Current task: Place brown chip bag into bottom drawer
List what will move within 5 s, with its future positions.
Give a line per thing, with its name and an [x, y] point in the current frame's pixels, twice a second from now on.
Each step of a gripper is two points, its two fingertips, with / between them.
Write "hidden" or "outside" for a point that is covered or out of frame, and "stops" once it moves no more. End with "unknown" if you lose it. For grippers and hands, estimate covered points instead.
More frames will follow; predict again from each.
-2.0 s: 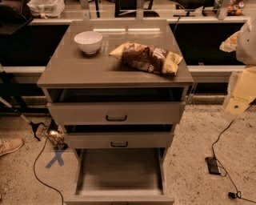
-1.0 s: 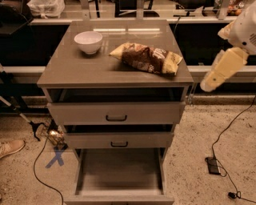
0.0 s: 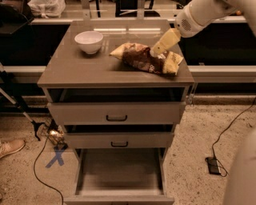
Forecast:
brown chip bag: [147, 58] [147, 58] [147, 58] [152, 58] [170, 58] [183, 60] [185, 63] [188, 97] [188, 115] [184, 123] [174, 149]
robot gripper: [153, 54]/[159, 43] [140, 56]/[147, 44] [141, 57]/[146, 49] [151, 57]/[154, 52] [172, 55]/[174, 51] [187, 55]/[188, 51] [190, 58]/[191, 54] [192, 91]/[194, 87] [192, 109]/[193, 105] [188, 117]/[189, 113] [177, 144]/[178, 140]

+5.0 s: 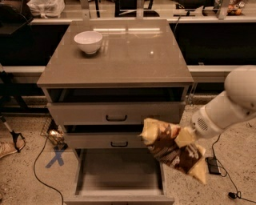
brown chip bag: [174, 149] [158, 172] [153, 179] [149, 180] [139, 181] [126, 182] [116, 181] [111, 179] [107, 177] [104, 176] [103, 175]
robot gripper: [177, 144]/[178, 140] [162, 168]/[162, 164] [157, 176]/[158, 172] [153, 178]/[154, 175] [144, 182]/[144, 178] [131, 183]/[131, 179] [121, 183]/[121, 179] [116, 181]/[116, 177] [112, 178]/[112, 175] [109, 175]/[110, 172] [108, 174]/[109, 171]

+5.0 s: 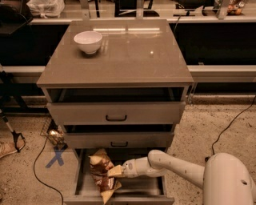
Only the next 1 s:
brown chip bag: [103, 175] [104, 177] [106, 182]
robot gripper: [108, 174]/[109, 171] [106, 174]/[109, 173] [102, 173]/[110, 177]

